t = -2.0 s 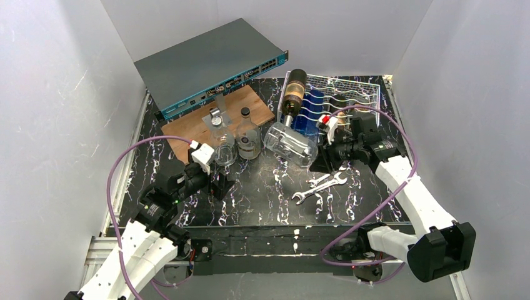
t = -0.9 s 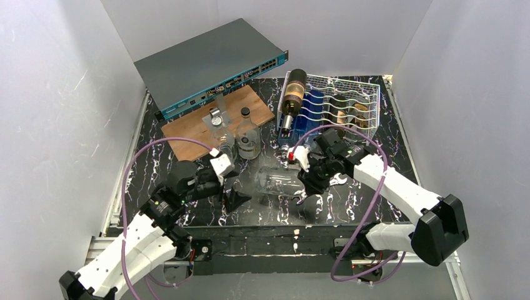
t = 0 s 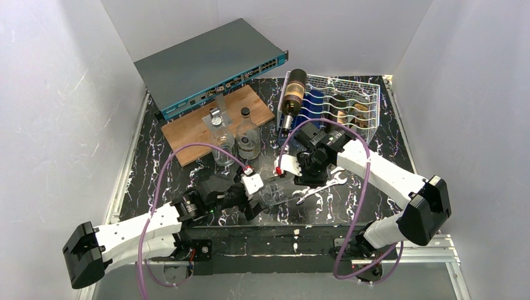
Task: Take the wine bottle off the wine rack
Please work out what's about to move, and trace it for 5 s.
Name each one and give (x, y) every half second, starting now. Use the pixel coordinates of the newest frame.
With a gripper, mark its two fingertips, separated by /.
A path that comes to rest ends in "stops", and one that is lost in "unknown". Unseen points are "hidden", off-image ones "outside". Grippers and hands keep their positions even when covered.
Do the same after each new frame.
clear glass bottle: (280, 188) (286, 186) (309, 176) (339, 165) (362, 164) (384, 163) (394, 158) (393, 150) (391, 143) stops
robot's right gripper: (313, 188)/(311, 178) (318, 183)/(316, 174) (344, 177)/(344, 166) (382, 178)/(385, 169) (396, 180)/(401, 172) (416, 180)/(423, 173) (422, 164)/(427, 156) (416, 148)/(419, 139) (413, 144)/(417, 135) (411, 138)/(418, 123) (403, 130)/(412, 113)

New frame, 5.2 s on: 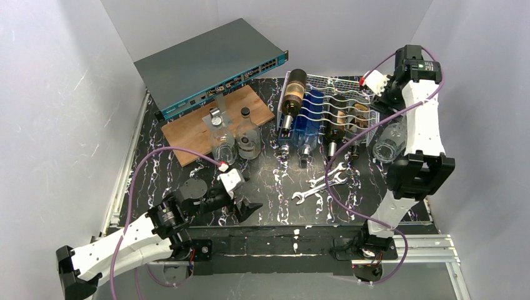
robot's left gripper: (252, 181)/(264, 205) (248, 181)/(262, 201) (242, 176)/(260, 192) (244, 165)/(265, 178) (262, 147)/(286, 157) (283, 131)/(305, 144) (282, 119)/(302, 129) (282, 119)/(297, 124) stops
robot's right gripper: (394, 121)/(406, 103) (363, 110)/(384, 91) (338, 119)/(356, 108) (329, 140)/(344, 132) (327, 153)/(340, 143) (328, 155)/(342, 144) stops

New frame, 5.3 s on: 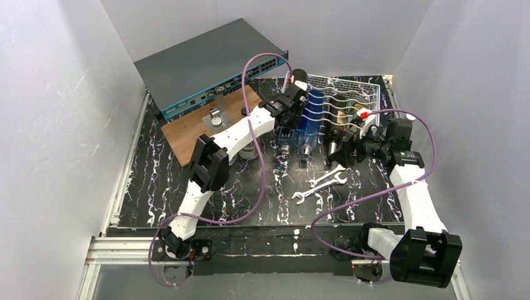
dark wine bottle with gold label: (293, 96) (293, 96) (294, 96) (296, 95) (302, 93) (310, 91) (309, 94) (297, 111) (278, 136) (266, 154) (263, 160)
robot's left gripper: (286, 121)/(293, 124) (286, 121)/(293, 124) (286, 122)/(292, 124) (285, 121)/(291, 123) (292, 118)/(298, 121) (293, 113)/(299, 115) (289, 122)/(295, 125) (270, 146)/(275, 149) (253, 178)/(258, 181) (246, 187)/(251, 190) (240, 192)/(246, 195)
robot's right gripper: (331, 154)/(346, 143) (331, 154)/(346, 143) (331, 154)/(346, 143) (331, 154)/(347, 143) (331, 154)/(347, 143) (331, 155)/(347, 143) (331, 155)/(347, 143) (330, 161)/(343, 147) (329, 172)/(339, 154) (324, 177)/(330, 157) (315, 176)/(316, 152)

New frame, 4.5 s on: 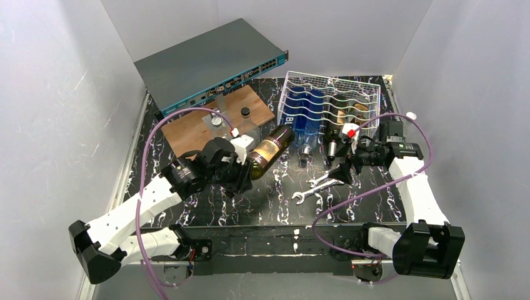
dark wine bottle with gold label: (267, 153) (264, 160) (263, 166) (266, 173) (268, 179) (267, 184) (267, 184) stops
robot's left gripper: (247, 184)/(252, 187) (242, 191)/(247, 194) (241, 195)/(246, 198) (245, 197)/(250, 200) (247, 201)/(253, 203) (249, 203)/(254, 205) (250, 203)/(255, 205) (250, 199)/(260, 201) (249, 194)/(262, 198) (250, 194)/(263, 196) (249, 188)/(260, 190)
robot's right gripper: (328, 175)/(335, 156) (319, 176)/(322, 154) (306, 183)/(300, 159) (294, 181)/(284, 157) (283, 182)/(274, 159) (279, 192)/(269, 169) stops

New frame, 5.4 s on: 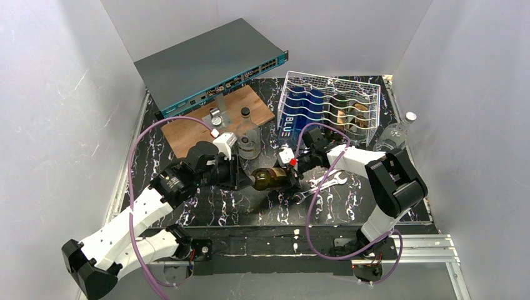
dark wine bottle with gold label: (268, 179) (266, 180) (255, 184) (229, 181) (202, 177) (176, 170) (158, 157) (152, 143) (142, 133) stops
robot's left gripper: (248, 183)/(253, 184) (244, 182)/(249, 183) (232, 183)/(237, 185) (210, 180)/(216, 183) (185, 177)/(191, 180) (169, 167)/(176, 169) (147, 157)/(155, 156) (143, 139)/(149, 136) (134, 129)/(138, 125) (134, 129)/(138, 125) (130, 130)/(137, 120)
robot's right gripper: (278, 191)/(271, 172) (278, 193)/(271, 172) (280, 189)/(274, 168) (285, 179)/(280, 157) (286, 179)/(280, 157) (287, 180)/(281, 158) (289, 185)/(282, 162) (291, 187)/(282, 165) stops

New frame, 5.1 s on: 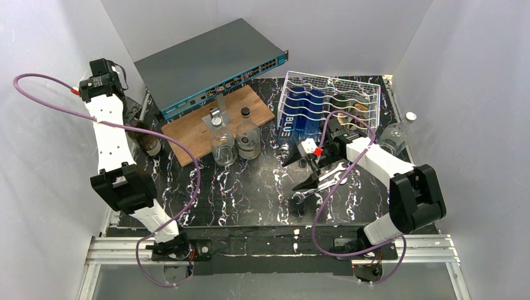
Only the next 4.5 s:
robot's left gripper: (130, 130)/(137, 121) (127, 129)/(137, 116) (123, 123)/(137, 102) (141, 148)/(163, 127) (187, 160)/(206, 152) (199, 171)/(217, 168) (211, 177)/(229, 179) (225, 190)/(244, 194) (222, 193)/(241, 196) (221, 194)/(240, 196)
robot's right gripper: (292, 190)/(283, 167) (293, 191)/(283, 168) (293, 192)/(284, 168) (297, 190)/(288, 166) (306, 183)/(299, 158) (316, 170)/(318, 146) (329, 153)/(346, 139) (347, 145)/(370, 142) (350, 141)/(374, 142) (350, 140)/(371, 143)

